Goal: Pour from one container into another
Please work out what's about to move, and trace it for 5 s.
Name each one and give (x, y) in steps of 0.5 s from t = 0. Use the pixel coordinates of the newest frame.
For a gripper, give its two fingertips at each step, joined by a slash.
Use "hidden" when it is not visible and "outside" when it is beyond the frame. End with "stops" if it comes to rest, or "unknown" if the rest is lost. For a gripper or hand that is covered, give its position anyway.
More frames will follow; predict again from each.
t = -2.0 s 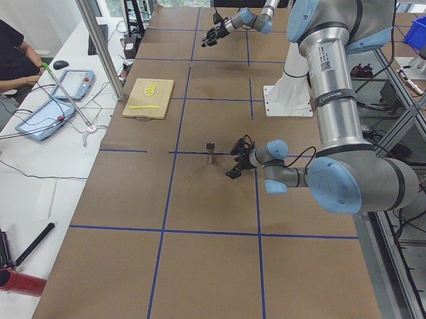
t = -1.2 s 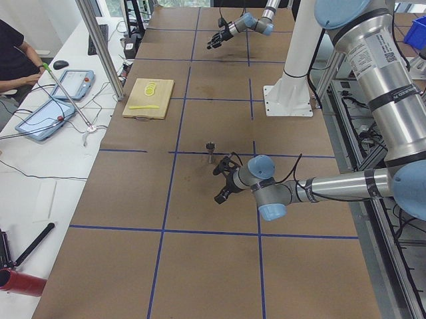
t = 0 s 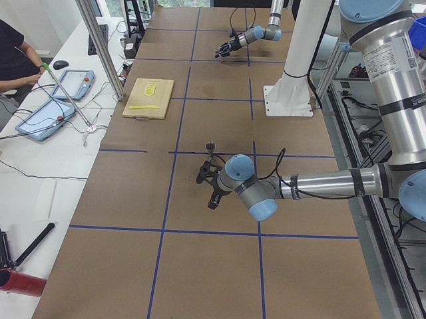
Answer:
robot's left gripper: (211, 204)/(219, 185) (211, 203)/(219, 184) (210, 202)/(219, 184) (210, 202)/(219, 184) (210, 202)/(218, 184) (210, 202)/(218, 184) (210, 202)/(218, 184) (210, 204)/(218, 186) (212, 208)/(220, 189) (209, 216)/(218, 197) (208, 216)/(217, 195)
robot's right gripper: (215, 57)/(215, 53) (215, 59)/(215, 55) (215, 59)/(215, 55) (216, 59)/(215, 55) (217, 60)/(216, 54) (218, 59)/(218, 53) (223, 56)/(222, 50) (229, 53)/(227, 47) (226, 40)/(224, 35) (221, 22)/(218, 17) (218, 9)/(216, 5)

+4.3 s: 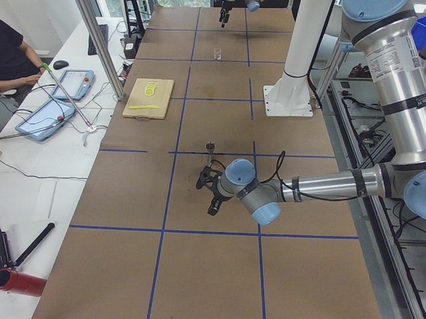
robot's left gripper: (211, 210)/(219, 192) (206, 219)/(215, 199) (212, 210)/(221, 189) (210, 206)/(219, 185) (194, 226)/(204, 205) (199, 225)/(208, 203) (201, 233)/(209, 210) (206, 230)/(213, 207) stops
robot's right gripper: (222, 28)/(220, 23) (218, 12)/(216, 7) (220, 9)/(218, 5) stops

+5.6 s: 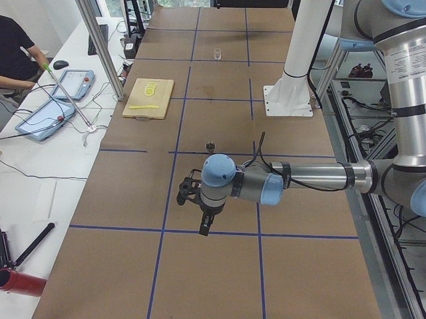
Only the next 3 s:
robot's left gripper: (205, 231)/(213, 208) (203, 226)/(211, 204) (207, 228)/(214, 206) (208, 228)/(215, 206) (209, 224)/(217, 202) (211, 221)/(219, 200) (210, 221)/(218, 199)

